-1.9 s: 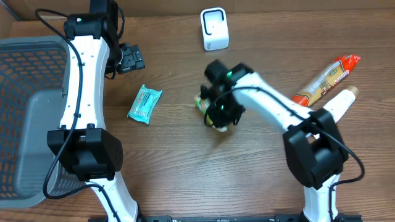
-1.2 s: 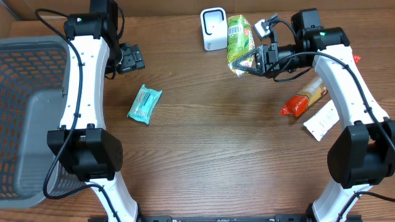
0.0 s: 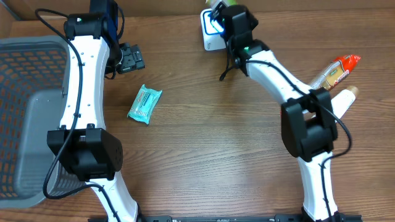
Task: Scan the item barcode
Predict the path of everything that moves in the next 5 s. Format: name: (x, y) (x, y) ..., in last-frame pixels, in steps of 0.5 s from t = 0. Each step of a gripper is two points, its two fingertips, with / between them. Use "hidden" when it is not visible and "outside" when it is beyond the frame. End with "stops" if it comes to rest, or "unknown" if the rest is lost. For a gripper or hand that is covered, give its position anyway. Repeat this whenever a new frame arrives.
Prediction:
green snack packet: (222, 1) (218, 15) (221, 15) (221, 27) (320, 14) (329, 100) (331, 105) stops
teal wipes packet: (144, 104) (144, 104) (144, 104) (144, 104) (144, 104) (144, 104) (144, 104) (144, 104) (144, 104) (144, 104) (171, 103)
white tube with gold cap: (331, 114) (331, 114) (331, 114) (331, 114) (331, 114) (331, 114) (339, 122) stops
left gripper: (111, 72)/(107, 62) (111, 72)/(107, 62) (111, 72)/(107, 62) (111, 72)/(107, 62) (111, 72)/(107, 62) (111, 72)/(107, 62) (111, 68)/(107, 59) (103, 58)/(100, 47) (72, 49)/(68, 37) (74, 52)/(70, 39) (76, 53)/(72, 40)
right gripper: (218, 10)/(226, 8) (216, 22)/(223, 18) (218, 22)/(226, 18) (217, 35)/(224, 30) (314, 30)/(321, 27) (320, 104)/(317, 93) (325, 83)/(317, 68) (217, 59)/(215, 46) (157, 105)/(153, 94) (150, 109)/(145, 97) (175, 101)/(174, 94)

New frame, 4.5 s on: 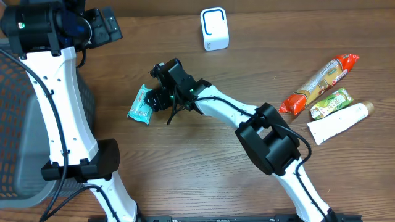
teal wipes packet: (144, 104) (171, 103) (198, 102) (221, 109) (245, 107) (228, 113) (202, 128) (184, 138) (183, 138) (189, 137) (222, 123)
left gripper: (74, 52)/(70, 39) (76, 53)/(72, 40) (77, 54)/(74, 41) (90, 60)/(86, 49) (113, 73)/(109, 63) (115, 81)/(111, 70) stops
right gripper: (150, 109)/(145, 97) (175, 101)/(174, 94) (200, 94)/(203, 91) (222, 94)/(228, 94) (241, 92)/(248, 92) (222, 106)/(228, 104) (197, 118)/(204, 117) (196, 115)/(193, 100) (179, 132)/(195, 134) (189, 132)/(194, 131) (216, 121)/(223, 119)

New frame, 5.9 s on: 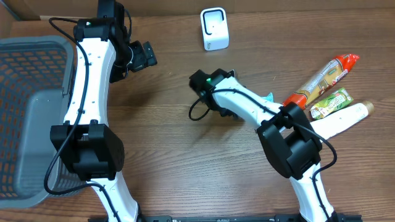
teal wipes packet: (260, 110) (267, 118) (269, 123) (248, 122) (206, 114) (171, 107) (172, 107) (174, 107) (185, 109) (216, 114) (246, 119)
right gripper: (237, 118)/(243, 113) (250, 112)/(257, 108) (258, 113)/(266, 109) (248, 113)/(256, 106) (227, 111)/(234, 100) (207, 109)/(212, 95) (196, 111)/(197, 96) (185, 113)/(183, 98) (185, 116)/(182, 99) (208, 118)/(211, 101) (231, 121)/(239, 103)

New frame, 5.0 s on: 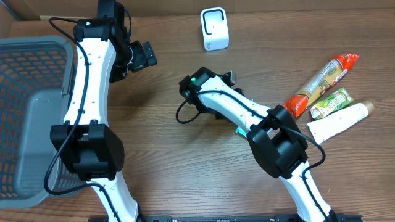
teal wipes packet: (248, 119) (252, 122) (248, 123) (210, 107) (191, 100) (200, 106) (207, 109) (210, 108) (210, 108) (215, 107) (231, 114)
right gripper: (232, 121)/(241, 104) (238, 120)/(252, 112) (237, 120)/(251, 117) (204, 107)/(211, 104) (188, 101)/(191, 97) (198, 107)/(201, 102) (216, 109)/(219, 100) (227, 102)/(226, 91) (214, 103)/(204, 96) (216, 106)/(207, 100) (246, 101)/(233, 99)

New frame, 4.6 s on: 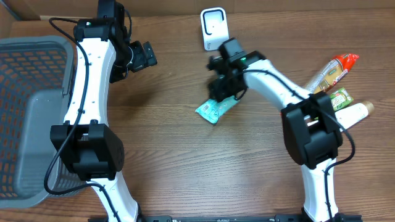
teal wipes packet: (218, 106) (235, 117) (235, 117) (226, 122) (224, 111) (229, 76) (234, 59) (232, 43) (226, 5) hidden (224, 9)
right gripper: (219, 102)/(213, 97) (253, 101)/(238, 99) (249, 102)/(256, 90) (237, 114)/(241, 107) (232, 108)/(235, 104) (239, 74)/(242, 71) (244, 58)/(247, 55) (240, 46)/(243, 42) (224, 12)/(229, 9) (221, 8)/(227, 6) (222, 11)/(227, 10)

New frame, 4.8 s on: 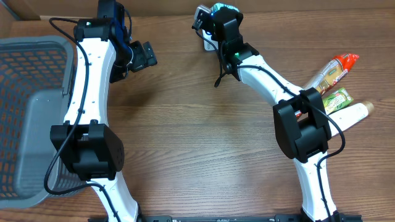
teal wipes packet: (225, 12) (223, 4) (219, 11) (220, 12) (271, 35) (297, 83) (312, 135) (311, 158) (310, 161) stops
right gripper: (222, 14)/(228, 12) (221, 7)/(227, 6) (218, 13)/(225, 12) (219, 14)/(226, 13) (271, 38)/(274, 34) (290, 56)/(295, 47) (298, 72)/(305, 58) (299, 77)/(311, 67) (318, 80)/(314, 55) (305, 100)/(312, 77) (283, 125)/(310, 109)

